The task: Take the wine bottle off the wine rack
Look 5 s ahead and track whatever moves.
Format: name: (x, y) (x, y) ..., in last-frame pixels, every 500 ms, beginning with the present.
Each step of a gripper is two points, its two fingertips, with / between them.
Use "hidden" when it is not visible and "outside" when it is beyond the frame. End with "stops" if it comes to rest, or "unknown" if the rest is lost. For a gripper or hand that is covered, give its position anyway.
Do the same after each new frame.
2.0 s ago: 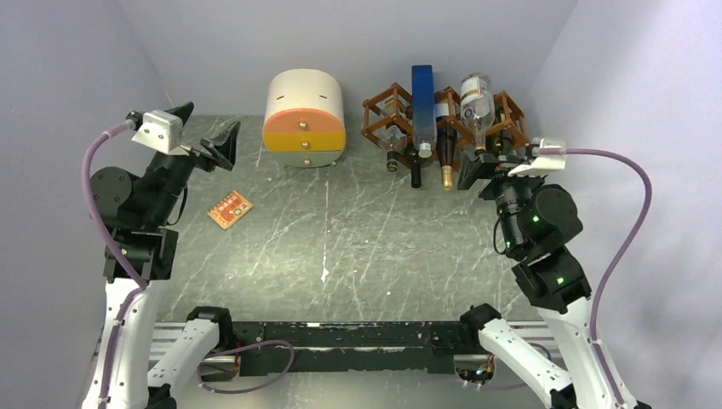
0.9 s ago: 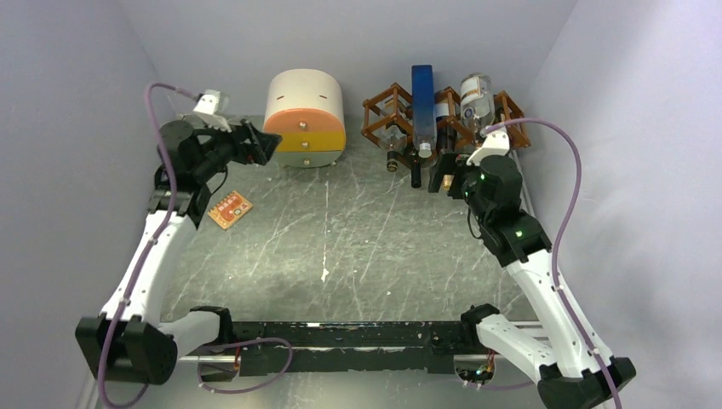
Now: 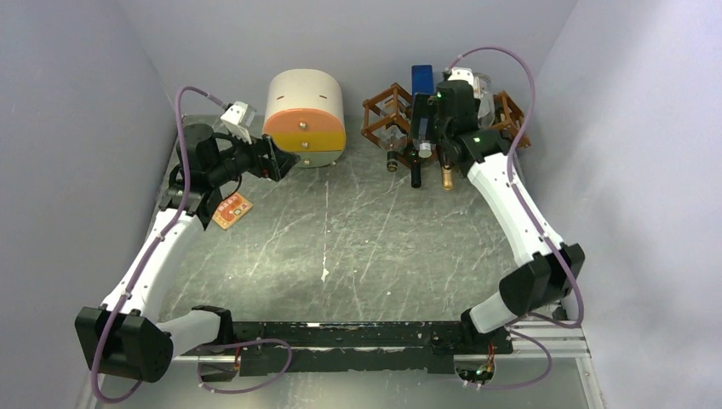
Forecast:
blue square bottle: (423, 108) (423, 108) (423, 108) (424, 108) (425, 110) (428, 113) (429, 115) (440, 105) (438, 101) (411, 118) (367, 172)
robot's left gripper: (276, 147)/(299, 158) (278, 151)/(301, 162) (279, 152)/(302, 163) (279, 152)/(302, 163) (280, 152)/(302, 163) (282, 153)/(304, 164) (283, 154)/(306, 165) (285, 156)/(307, 167) (286, 157)/(308, 167) (297, 166)/(318, 179) (321, 185)/(339, 215)
robot's right gripper: (418, 125)/(455, 129) (411, 125)/(446, 125) (413, 121)/(443, 120) (413, 124)/(441, 122) (415, 123)/(439, 122) (420, 127)/(444, 131) (426, 121)/(441, 132) (438, 112)/(444, 129) (442, 103)/(445, 120) (424, 111)/(426, 126) (378, 187)/(384, 202)

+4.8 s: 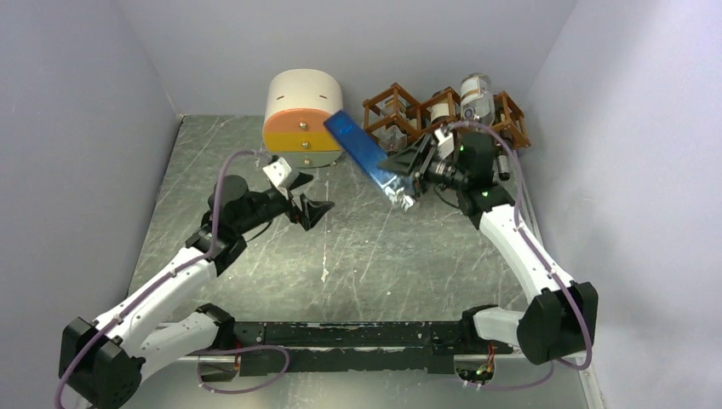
blue square bottle: (367, 157) (368, 202) (367, 214) (368, 214) (369, 212) (363, 219) (330, 194) (295, 167) (276, 160) (271, 166) (267, 167)
robot's left gripper: (313, 177)/(333, 202) (343, 208)/(353, 246) (355, 210)/(359, 243) (363, 194)/(365, 220) (362, 196)/(365, 215) (352, 203)/(358, 224) (336, 194)/(348, 214) (291, 165)/(311, 176) (267, 165)/(288, 171) (265, 170)/(286, 174) (260, 172)/(281, 174)
robot's right gripper: (380, 164)/(385, 178) (381, 206)/(386, 221) (381, 218)/(386, 233) (381, 219)/(386, 234) (382, 217)/(390, 231) (389, 176)/(405, 185) (420, 124)/(448, 130) (429, 141)/(460, 148) (427, 146)/(458, 154) (429, 150)/(461, 158) (429, 153)/(460, 161)

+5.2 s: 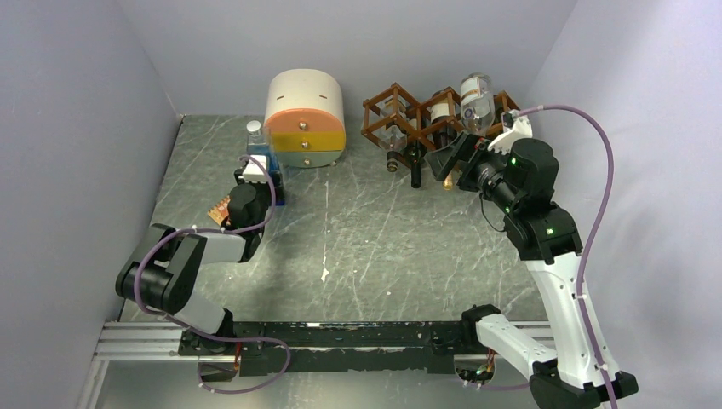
robot's left gripper: (258, 173)/(281, 174) (246, 160)/(278, 159) (233, 149)/(269, 146) (222, 133)/(265, 137) (257, 138)/(297, 156) (271, 142)/(309, 163) (277, 143)/(313, 166) (279, 144)/(315, 166) (280, 144)/(316, 167) (283, 145)/(318, 168) (288, 146)/(322, 170)
robot's right gripper: (429, 155)/(460, 162) (428, 156)/(460, 164) (428, 157)/(460, 164) (423, 158)/(455, 166) (416, 156)/(447, 166) (391, 160)/(416, 170) (385, 157)/(401, 164) (382, 153)/(394, 160) (383, 154)/(390, 159) (387, 162)/(393, 166) (386, 167)/(392, 172)

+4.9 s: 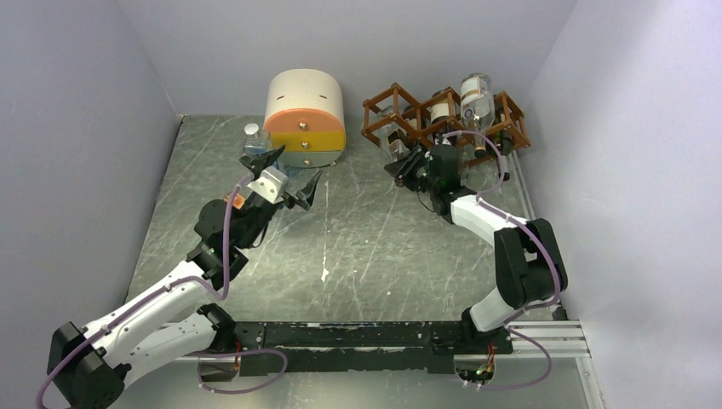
clear bottle with black and gold label: (396, 146) (397, 151) (399, 155) (400, 159) (401, 166) (395, 180) (384, 200) (376, 205) (366, 210) (353, 215) (352, 214)
robot's left gripper: (287, 146)/(321, 170) (290, 147)/(323, 171) (292, 148)/(325, 172) (295, 149)/(327, 174) (303, 153)/(333, 179) (340, 174)/(358, 209) (367, 207)/(373, 240) (363, 211)/(366, 239) (359, 202)/(365, 229) (358, 202)/(364, 227) (356, 203)/(361, 223)
robot's right gripper: (386, 167)/(392, 172) (386, 171)/(391, 177) (389, 176)/(392, 183) (392, 184)/(395, 191) (395, 195)/(398, 202) (392, 217)/(396, 224) (388, 229)/(392, 235) (386, 230)/(388, 237) (376, 235)/(379, 241) (366, 241)/(369, 248) (364, 231)/(372, 243)

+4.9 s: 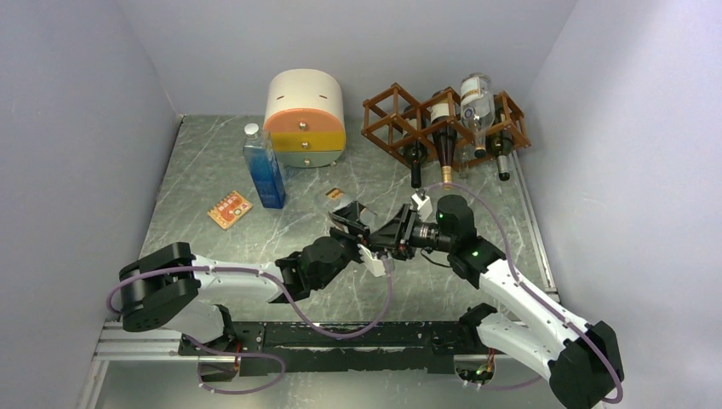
clear bottle with black and gold label: (352, 214) (352, 217) (330, 183) (314, 172) (303, 165) (301, 164) (301, 164) (300, 168) stops
robot's left gripper: (357, 203)/(361, 223) (351, 202)/(360, 223) (324, 172)/(344, 189) (305, 166)/(327, 175) (297, 166)/(319, 172) (291, 163)/(314, 167) (292, 163)/(314, 167) (289, 154)/(318, 159) (287, 143)/(319, 148) (280, 133)/(315, 140) (271, 125)/(307, 135)
robot's right gripper: (365, 238)/(369, 246) (379, 195)/(398, 204) (416, 179)/(443, 188) (410, 182)/(439, 192) (409, 187)/(438, 196) (405, 187)/(435, 195) (406, 187)/(436, 195) (406, 187)/(436, 195) (405, 187)/(435, 194) (406, 185)/(438, 192) (412, 176)/(447, 183)

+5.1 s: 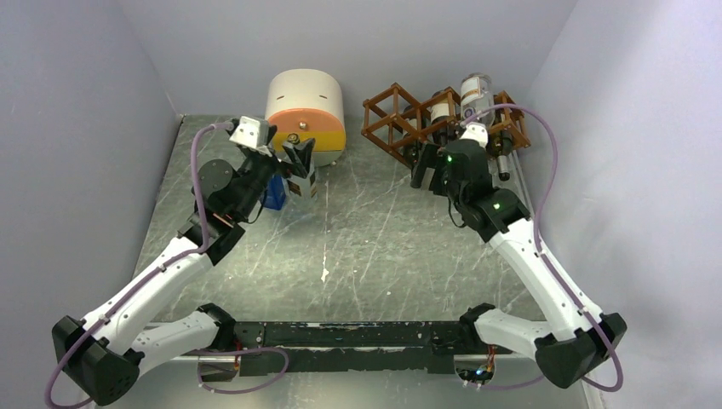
robot's left gripper: (279, 127)/(314, 139) (302, 139)/(334, 157) (307, 141)/(337, 160) (311, 143)/(341, 163) (312, 144)/(342, 165) (313, 144)/(342, 165) stops
robot's right gripper: (418, 169)/(453, 176) (465, 137)/(496, 153) (479, 137)/(502, 156) (469, 137)/(483, 149) (467, 137)/(475, 144) (468, 135)/(473, 141) stops

